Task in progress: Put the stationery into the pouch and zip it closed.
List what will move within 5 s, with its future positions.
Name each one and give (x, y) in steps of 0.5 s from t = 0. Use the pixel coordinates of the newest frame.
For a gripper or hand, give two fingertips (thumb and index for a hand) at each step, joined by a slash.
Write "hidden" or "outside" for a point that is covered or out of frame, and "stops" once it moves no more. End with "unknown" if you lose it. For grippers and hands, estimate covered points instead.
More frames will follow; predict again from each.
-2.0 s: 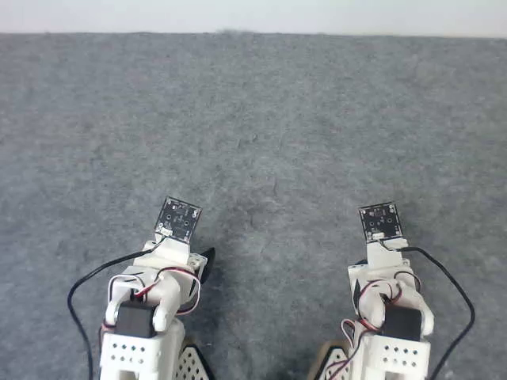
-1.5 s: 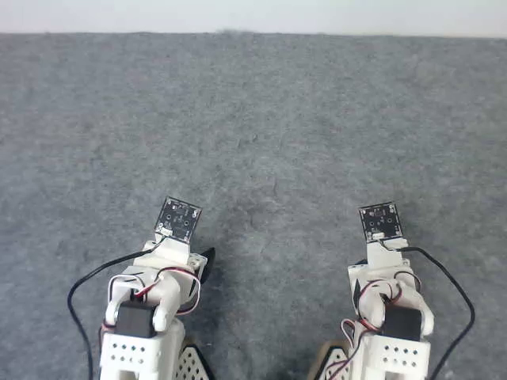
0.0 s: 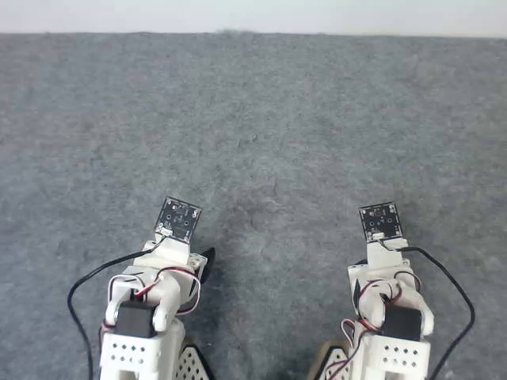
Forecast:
right gripper: (363, 258)/(372, 255) (363, 258)/(372, 255) (363, 258)/(372, 255) (363, 258)/(372, 255) (363, 258)/(372, 255) (363, 258)/(372, 255) (363, 258)/(372, 255) (363, 258)/(372, 255) (363, 258)/(372, 255) (356, 259)/(366, 255) (345, 260)/(354, 256)

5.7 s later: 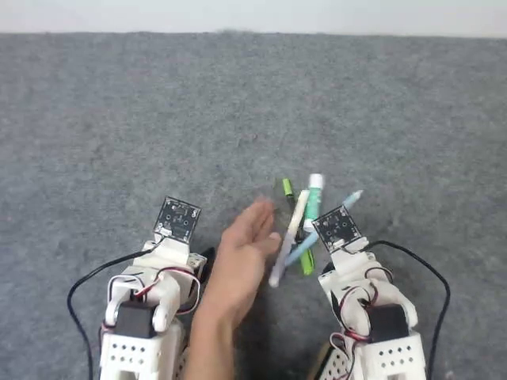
translucent pouch with blue trim: hidden hidden hidden hidden hidden hidden hidden hidden (71, 174) (204, 181) (269, 204)
light blue pen: (321, 230) (330, 230) (338, 231) (347, 231) stops
cream and lavender pen: (289, 238) (298, 236) (306, 234) (314, 232) (314, 232) (314, 232) (314, 232) (314, 232) (314, 232) (314, 232) (305, 234)
green and white glue stick: (313, 203) (315, 202) (318, 202) (320, 201) (320, 201) (320, 201) (320, 201) (320, 201) (320, 201) (320, 201) (330, 200)
human hand: (277, 236)/(265, 200) (207, 223)/(188, 182) (137, 210)/(111, 163) (67, 196)/(33, 144) outside outside outside outside outside (228, 218)/(190, 204) (233, 233)/(206, 212)

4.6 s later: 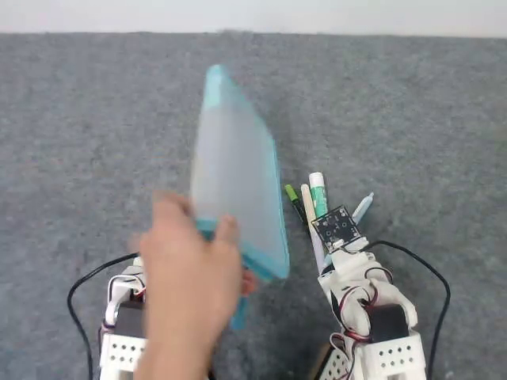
translucent pouch with blue trim: (238, 182) (267, 205) (261, 208) (261, 208) (261, 208) (260, 206) (256, 196) (251, 187) (246, 179) (242, 173) (242, 173)
light blue pen: (347, 231) (347, 231) (347, 231) (346, 230) (348, 229) (364, 238) stops
cream and lavender pen: (314, 232) (301, 235) (290, 238) stops
green and white glue stick: (320, 201) (331, 200) (332, 199) stops
left gripper: (182, 244)/(214, 248) (182, 244)/(214, 248) (182, 244)/(214, 248) (177, 243)/(208, 246) (157, 240)/(181, 243) (116, 240)/(127, 238) (112, 243)/(121, 240) stops
right gripper: (330, 262)/(338, 257) (330, 262)/(338, 257) (330, 262)/(338, 257) (331, 256)/(340, 252) (329, 247)/(338, 243) (308, 256)/(318, 249) (290, 265)/(303, 254) (278, 266)/(294, 252) (268, 266)/(287, 249) (260, 266)/(282, 247) (258, 271)/(280, 253)
human hand: (228, 218)/(190, 204) (233, 233)/(206, 212) outside outside outside outside outside outside outside outside outside

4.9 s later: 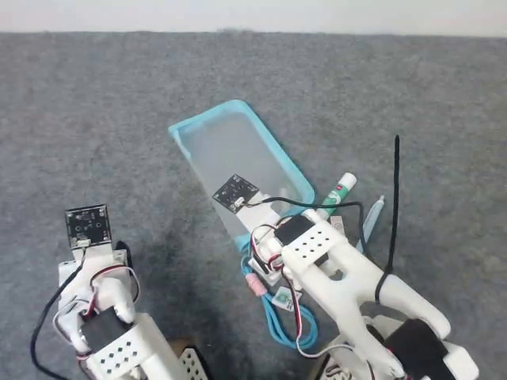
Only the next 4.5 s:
translucent pouch with blue trim: (242, 173) (242, 173) (242, 173) (244, 167) (246, 155) (239, 150) (234, 152) (234, 148) (233, 148) (228, 144)
left gripper: (111, 243)/(120, 241) (111, 243)/(120, 241) (114, 239)/(124, 237) (114, 239)/(124, 237) (117, 239)/(125, 238) (136, 223)/(146, 223) (142, 190)/(180, 193) (177, 191)/(229, 197) (175, 191)/(230, 196) (157, 187)/(214, 183)
right gripper: (259, 270)/(282, 252) (253, 276)/(274, 258) (249, 283)/(266, 268) (260, 271)/(269, 263) (277, 241)/(285, 235) (262, 215)/(270, 210) (249, 208)/(257, 202) (248, 198)/(256, 193) (248, 207)/(256, 201) (252, 215)/(260, 210)

